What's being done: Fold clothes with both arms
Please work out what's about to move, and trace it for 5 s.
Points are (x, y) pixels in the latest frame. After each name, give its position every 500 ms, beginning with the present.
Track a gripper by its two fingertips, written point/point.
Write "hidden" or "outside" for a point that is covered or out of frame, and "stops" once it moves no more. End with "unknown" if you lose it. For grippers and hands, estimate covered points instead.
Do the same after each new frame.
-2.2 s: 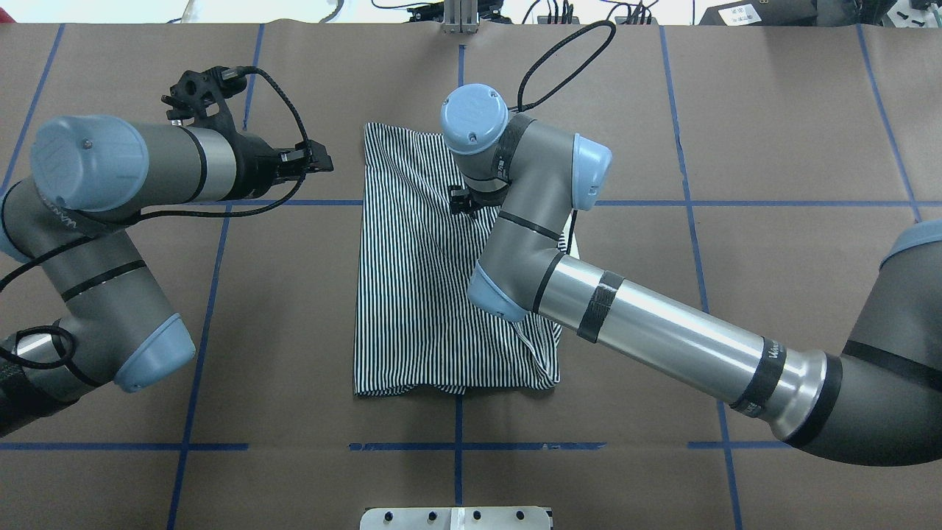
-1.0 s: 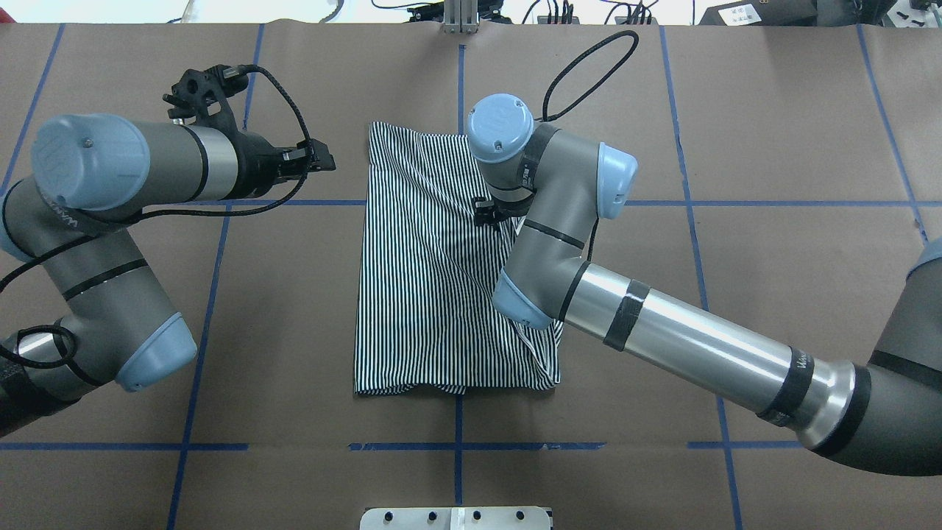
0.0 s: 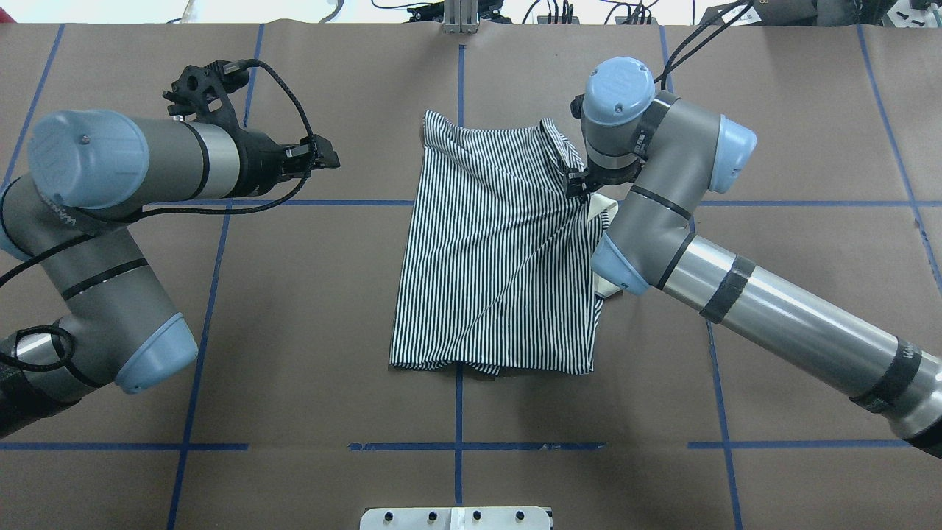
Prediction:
robot's right gripper: (582, 198)/(632, 186) (588, 164)/(640, 154) (589, 142)/(641, 135) (551, 141)/(602, 140) (563, 161)/(612, 157) (606, 149)/(655, 141) (592, 152)/(644, 156) (565, 221)/(612, 249) (562, 301)/(604, 335) (564, 339)/(604, 373) (572, 351)/(597, 372)

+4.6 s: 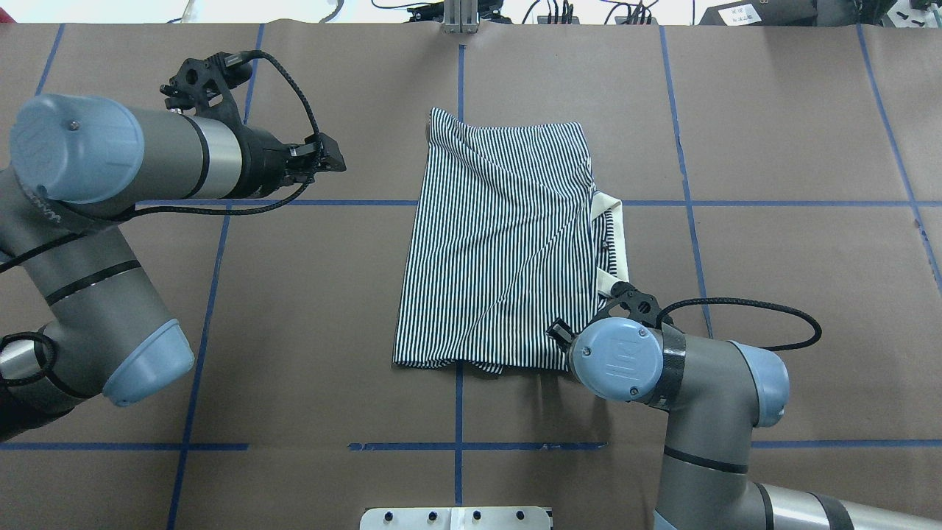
robot's left gripper: (313, 173)/(342, 162) (314, 173)/(343, 161) (314, 172)/(343, 160) (315, 179)/(344, 167) (350, 277)/(382, 264) (376, 354)/(408, 342) (386, 359)/(417, 349) (392, 359)/(416, 351) (395, 369)/(419, 361) (397, 374)/(420, 367) (411, 372)/(411, 372)
robot's right gripper: (565, 342)/(604, 376) (573, 352)/(595, 371) (579, 360)/(584, 365) stops

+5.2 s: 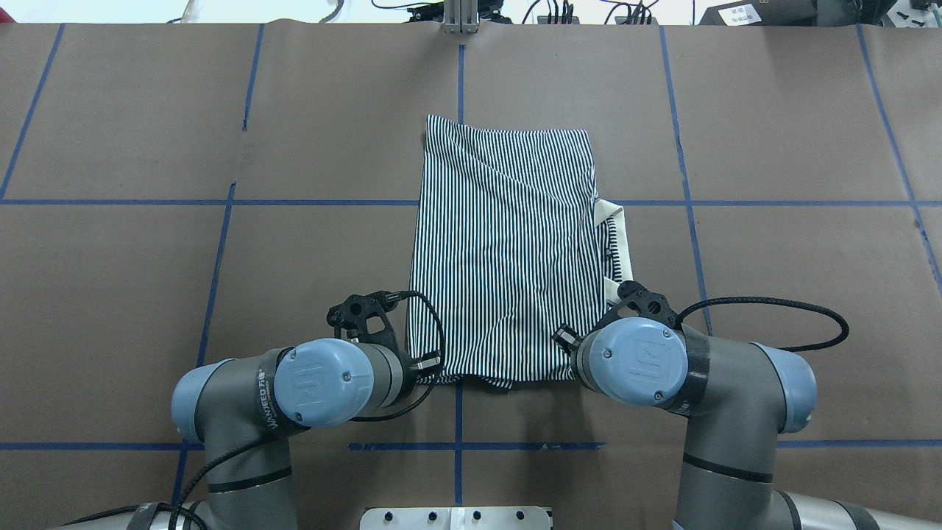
striped shirt: (511, 258) (510, 247) (510, 236) (509, 225) (506, 213) (506, 204) stops
robot's left gripper: (417, 371)/(417, 371) (427, 377)/(428, 377) (427, 367)/(428, 367) (401, 256)/(401, 256) (415, 185)/(415, 184) (397, 132)/(407, 129) (388, 108)/(416, 101) (438, 174)/(439, 174) (450, 188)/(450, 188) (443, 151)/(443, 151) (404, 92)/(405, 92)
robot's right gripper: (582, 361)/(584, 363) (587, 361)/(589, 363) (585, 329)/(588, 331) (574, 218)/(576, 220) (563, 152)/(565, 154) (549, 117)/(562, 129) (551, 72)/(589, 105) (571, 81)/(611, 115) (583, 88)/(623, 123) (597, 99)/(636, 133) (611, 108)/(651, 141)

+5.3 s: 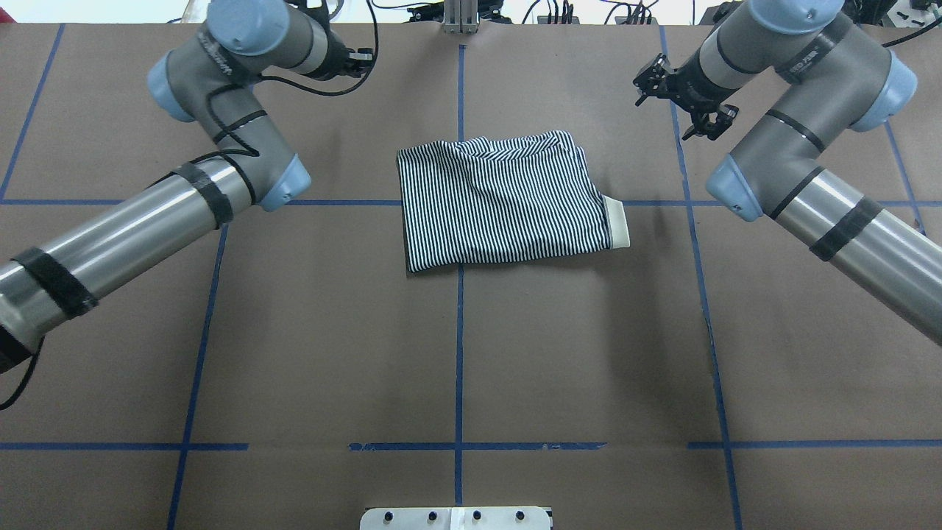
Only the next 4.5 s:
robot's left gripper: (357, 73)/(357, 73) (220, 73)/(220, 73) (41, 63)/(42, 63) outside outside outside outside outside outside outside
robot's right gripper: (641, 104)/(684, 134) (764, 95)/(814, 112) (895, 113)/outside outside outside outside outside outside outside outside

